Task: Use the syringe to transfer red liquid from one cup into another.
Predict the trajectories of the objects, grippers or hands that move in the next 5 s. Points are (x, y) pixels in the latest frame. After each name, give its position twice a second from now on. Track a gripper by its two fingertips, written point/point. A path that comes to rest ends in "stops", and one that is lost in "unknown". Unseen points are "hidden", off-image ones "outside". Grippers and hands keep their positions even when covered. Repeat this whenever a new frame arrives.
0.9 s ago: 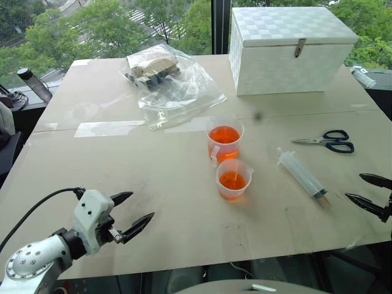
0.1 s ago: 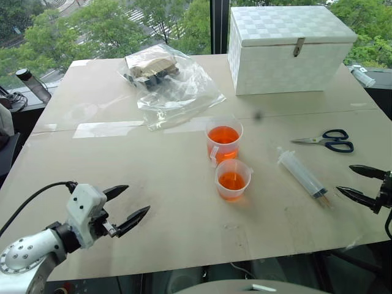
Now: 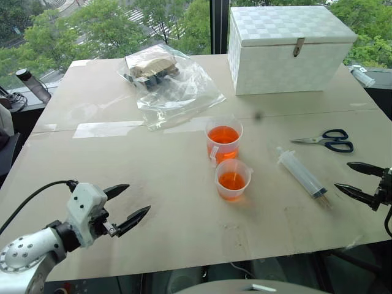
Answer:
large clear plastic syringe: (302, 175) (302, 175) (302, 175) (303, 167) (267, 132) (231, 98) (218, 85) (217, 89) (214, 93) (215, 92) (217, 86)
left gripper: (130, 185)/(151, 206) (176, 143)/(189, 181) (198, 143)/(202, 189) (194, 126)/(202, 168) (192, 82)/(208, 116) (190, 38)/(214, 63) (198, 31)/(216, 47) (212, 44)/(220, 57) (217, 55)/(222, 60) (220, 53)/(224, 56) (222, 43)/(227, 46)
right gripper: (347, 164)/(334, 184) (307, 151)/(294, 168) (296, 153)/(278, 168) (293, 148)/(280, 160) (265, 112)/(247, 122) (237, 75)/(214, 84) (225, 62)/(202, 72) (224, 68)/(201, 78) (220, 75)/(198, 86) (221, 75)/(200, 85) (223, 73)/(202, 82)

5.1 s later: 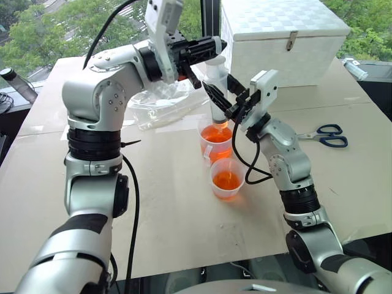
large clear plastic syringe: (217, 85) (216, 85) (224, 63) (226, 65) (240, 65) (230, 126) (229, 129) (230, 130) (229, 131) stops
left gripper: (222, 41)/(227, 44) (209, 30)/(219, 44) (200, 51)/(210, 67) (195, 31)/(205, 47) (194, 20)/(202, 36) (221, 36)/(225, 54) (233, 49)/(233, 70) (232, 70)/(228, 91) (233, 80)/(232, 98) (232, 87)/(234, 100) (232, 94)/(236, 103)
right gripper: (223, 72)/(202, 81) (222, 72)/(200, 81) (232, 50)/(208, 58) (235, 52)/(209, 60) (253, 53)/(222, 58) (237, 114)/(213, 132) (236, 117)/(213, 136) (236, 117)/(214, 135) (235, 116)/(213, 134) (235, 115)/(212, 133) (234, 113)/(212, 131)

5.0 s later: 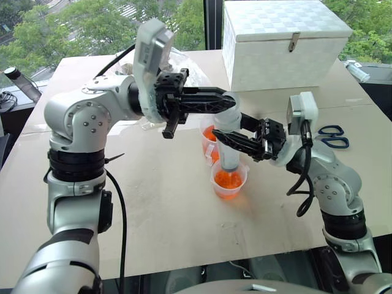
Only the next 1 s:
large clear plastic syringe: (228, 134) (229, 129) (241, 105)
left gripper: (232, 94)/(236, 103) (238, 75)/(238, 98) (183, 1)/(193, 6)
right gripper: (234, 113)/(212, 131) (236, 110)/(213, 124) (251, 86)/(225, 97)

